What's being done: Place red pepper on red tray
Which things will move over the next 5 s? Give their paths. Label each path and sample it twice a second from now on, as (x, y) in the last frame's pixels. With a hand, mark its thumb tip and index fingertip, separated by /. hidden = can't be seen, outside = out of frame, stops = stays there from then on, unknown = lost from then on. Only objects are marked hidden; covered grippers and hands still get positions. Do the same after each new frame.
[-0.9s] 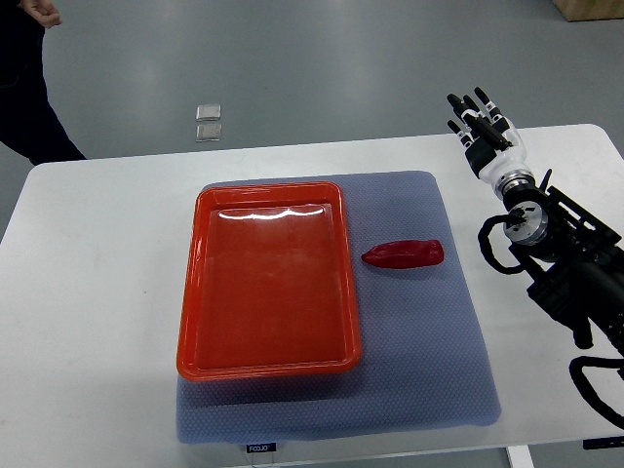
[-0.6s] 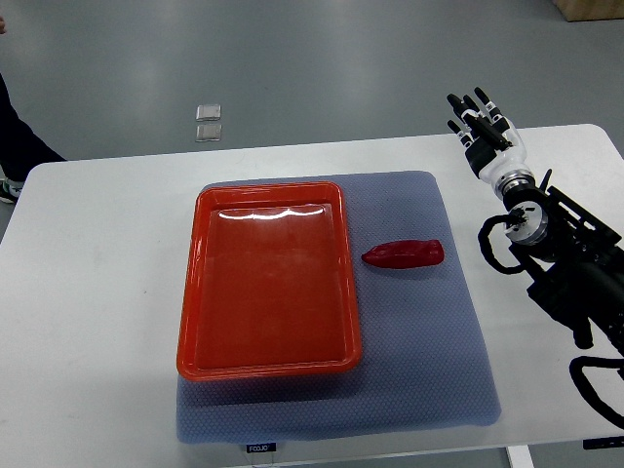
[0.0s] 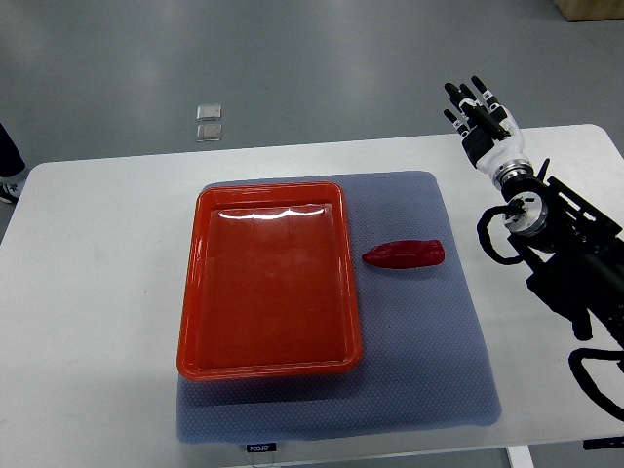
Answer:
red pepper: (404, 254) (404, 254) (404, 254) (404, 254) (404, 254) (404, 254) (403, 253) (399, 248) (394, 221) (345, 185) (252, 231)
black and white robot hand: (449, 86)/(475, 78) (444, 70)/(471, 62) (436, 60)/(464, 47) (432, 127)/(437, 103) (427, 194)/(409, 159) (423, 261)/(382, 216) (424, 264)/(393, 233) (421, 257)/(398, 233) (416, 230)/(395, 207) (371, 195)/(349, 171) (282, 237)/(256, 214)

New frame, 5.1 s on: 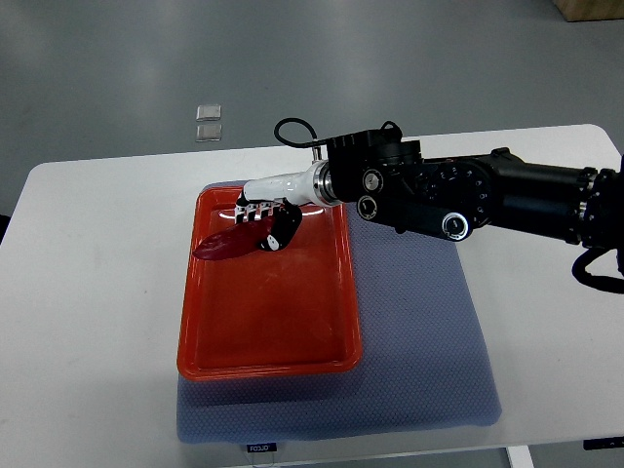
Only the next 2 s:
red pepper: (233, 241) (245, 266) (249, 276) stops
black and white robot hand: (263, 246)/(237, 223) (266, 266)/(233, 235) (260, 240)/(222, 188) (287, 108)/(287, 51) (392, 47)/(415, 21)

